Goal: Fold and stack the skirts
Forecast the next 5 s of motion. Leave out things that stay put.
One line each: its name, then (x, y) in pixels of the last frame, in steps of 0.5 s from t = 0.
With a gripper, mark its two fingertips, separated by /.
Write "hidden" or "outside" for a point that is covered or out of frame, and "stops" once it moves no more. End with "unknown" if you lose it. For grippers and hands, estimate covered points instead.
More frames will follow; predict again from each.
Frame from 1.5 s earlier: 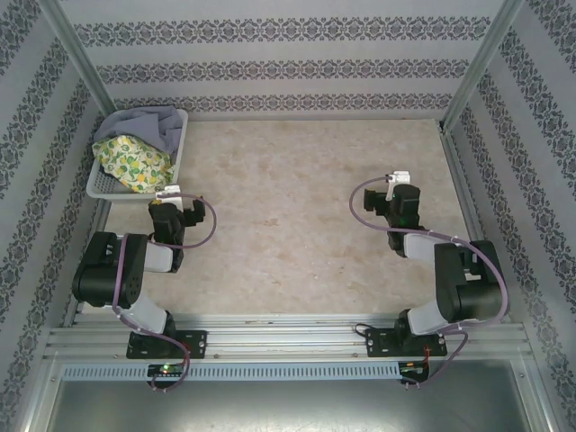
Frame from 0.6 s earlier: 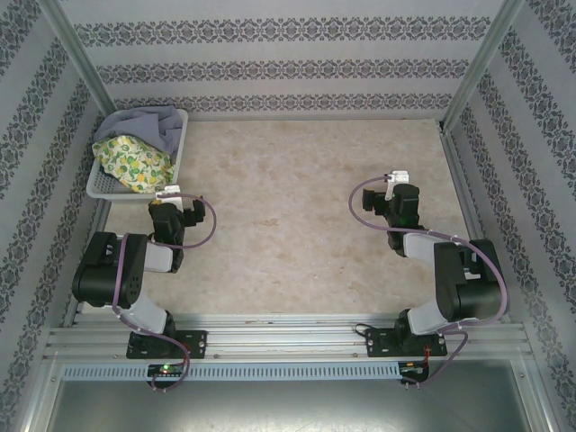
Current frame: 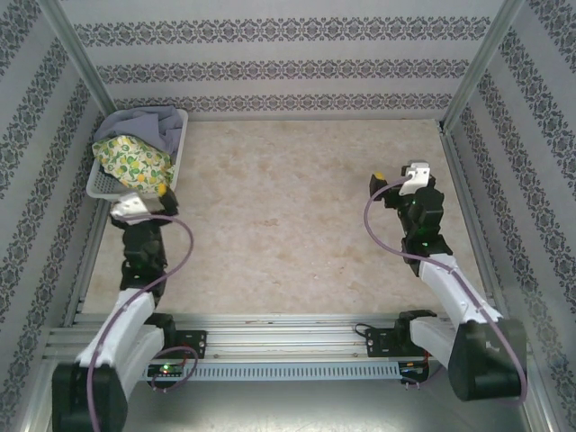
lemon-print skirt: (134, 163) (135, 164) (137, 165) (139, 165) (155, 142) (240, 177) (260, 188) (265, 194) (270, 200) (265, 196) (265, 197)
robot's left gripper: (125, 199)/(159, 186) (102, 166)/(135, 147) (109, 168)/(137, 150) (125, 161)/(126, 160) (153, 116)/(155, 115) (247, 153)/(248, 153) (224, 174)/(252, 168) (219, 197)/(245, 190) (221, 206)/(249, 197) (228, 163)/(258, 165) (267, 169)/(271, 170)
robot's right gripper: (380, 173)/(414, 173) (387, 149)/(418, 158) (371, 155)/(398, 164) (368, 154)/(395, 164) (361, 147)/(387, 156) (337, 156)/(363, 162) (304, 189)/(328, 190) (294, 233)/(312, 231) (300, 235)/(305, 234) (306, 217)/(306, 217) (308, 219)/(308, 219)

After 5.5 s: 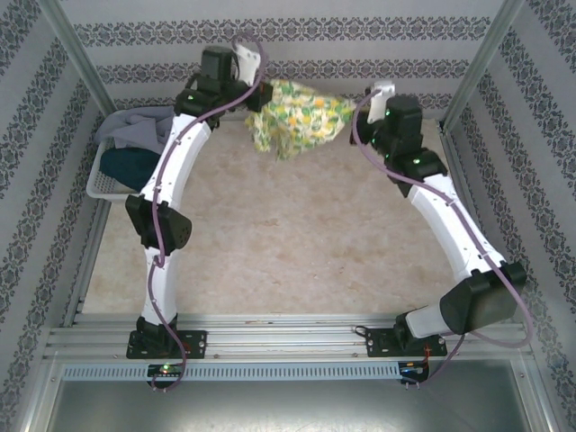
lemon-print skirt: (297, 117) (294, 166) (300, 193) (306, 199) (307, 201) (307, 201) (307, 201) (306, 201) (305, 202) (308, 209) (311, 211)
robot's left gripper: (269, 90)/(270, 91) (258, 117)/(282, 125) (248, 153)/(274, 159) (300, 223)/(312, 252) (311, 247)/(314, 280) (316, 247)/(318, 280) (309, 204)/(319, 235) (306, 177)/(315, 207) (311, 168)/(315, 200) (320, 178)/(319, 199) (317, 194)/(317, 195)
robot's right gripper: (357, 114)/(358, 114) (335, 171)/(336, 171) (312, 202)/(316, 202) (365, 189)/(390, 205) (339, 202)/(352, 210) (335, 208)/(349, 214) (331, 208)/(344, 217) (326, 199)/(327, 200) (325, 187)/(326, 187) (322, 197)/(322, 197) (349, 189)/(366, 182)

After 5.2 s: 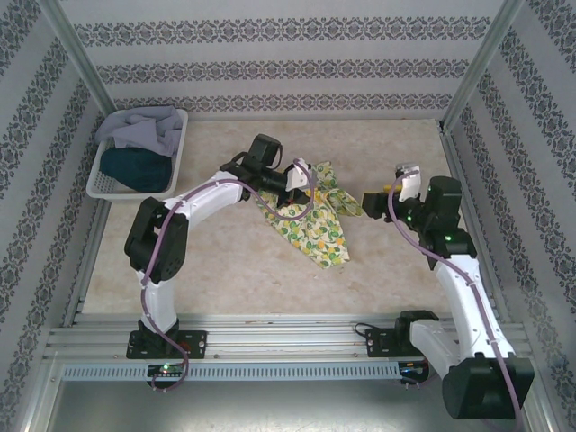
lemon-print skirt: (312, 212) (311, 212) (325, 201) (340, 179) (321, 167) (322, 168) (326, 174) (312, 171) (301, 184) (296, 199) (304, 189)
robot's left gripper: (317, 196)/(317, 197) (317, 196)/(317, 197) (315, 182)/(314, 192) (270, 128)/(291, 151) (274, 158)/(299, 175) (286, 189)/(308, 209) (288, 205)/(289, 206) (246, 124)/(248, 125) (226, 121)/(228, 122) (242, 147)/(267, 154) (217, 170)/(246, 175)
robot's right gripper: (363, 194)/(383, 189) (340, 219)/(357, 210) (341, 179)/(342, 178) (356, 102)/(358, 102) (345, 112)/(347, 111) (335, 121)/(337, 121) (341, 124)/(342, 124) (367, 135)/(368, 134) (362, 153)/(363, 152) (337, 164)/(358, 164) (339, 175)/(367, 179)

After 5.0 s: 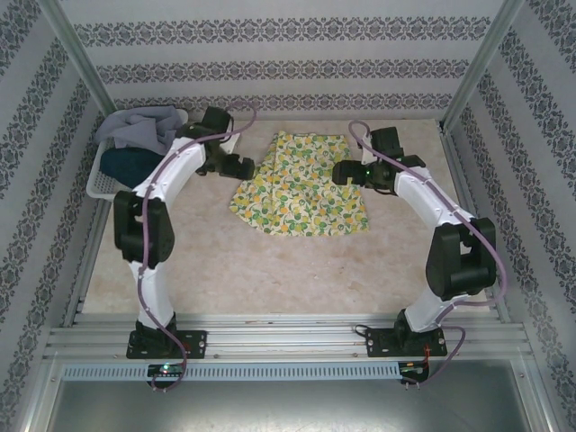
lemon-print skirt: (304, 189) (304, 189) (305, 188) (307, 185) (304, 169) (307, 186) (295, 222) (290, 230) (288, 230) (285, 233) (282, 235)
robot's left gripper: (217, 171)/(246, 176) (230, 224)/(246, 210) (246, 199)/(247, 198) (247, 199)/(247, 198) (243, 153)/(243, 152) (241, 114)/(240, 113) (217, 197)/(219, 193) (210, 196)/(219, 185) (214, 206)/(223, 195) (219, 194)/(220, 193) (220, 196)/(220, 195)
robot's right gripper: (338, 176)/(367, 179) (343, 185)/(370, 194) (358, 199)/(384, 210) (355, 225)/(370, 233) (368, 183)/(369, 183) (383, 155)/(383, 155) (343, 193)/(369, 193) (319, 210)/(346, 211) (274, 222)/(296, 217) (285, 192)/(308, 191) (286, 192)/(301, 192)

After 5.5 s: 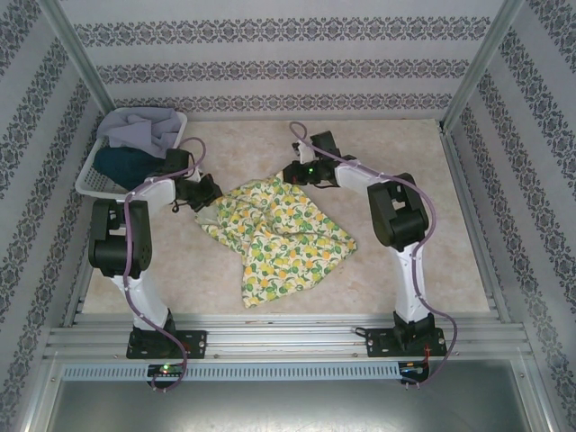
lemon-print skirt: (279, 238) (281, 178) (276, 153) (277, 187) (283, 209) (283, 210) (283, 211) (283, 211) (283, 211) (283, 211) (283, 203)
robot's left gripper: (221, 197)/(221, 196) (208, 117)/(209, 116) (214, 101)/(215, 101) (233, 127)/(234, 127) (234, 153)/(241, 149) (227, 177)/(246, 164) (224, 186)/(240, 177) (230, 176)/(242, 170) (238, 175)/(249, 169) (237, 179)/(246, 176) (236, 164)/(236, 163)
robot's right gripper: (284, 177)/(284, 177) (330, 114)/(331, 114) (356, 119)/(356, 119) (338, 152)/(339, 152) (335, 163)/(336, 163) (330, 178)/(342, 184) (332, 196)/(342, 201) (332, 190)/(339, 194) (332, 190)/(338, 193) (331, 191)/(336, 194) (347, 172)/(347, 172)

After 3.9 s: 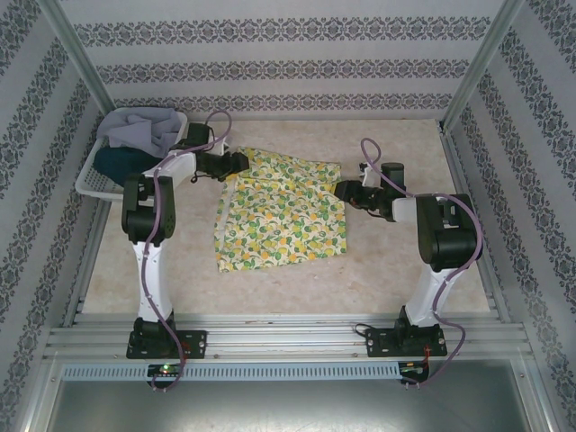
lemon-print skirt: (283, 211) (283, 211) (283, 211) (286, 174) (284, 175) (293, 187) (300, 166) (290, 190) (287, 200) (283, 173) (275, 171)
robot's left gripper: (238, 173)/(249, 168) (234, 179)/(244, 176) (242, 171)/(243, 171) (209, 110)/(209, 109) (203, 94)/(203, 94) (229, 125)/(230, 125) (226, 117)/(227, 116) (222, 151)/(222, 151) (229, 153)/(229, 153) (206, 93)/(206, 93) (188, 83)/(188, 83)
robot's right gripper: (332, 190)/(338, 193) (330, 191)/(336, 194) (339, 184)/(339, 184) (365, 145)/(365, 145) (377, 142)/(377, 141) (344, 144)/(345, 144) (347, 145)/(347, 145) (349, 194)/(349, 194) (343, 188)/(344, 188) (358, 142)/(359, 142) (369, 140)/(370, 140)

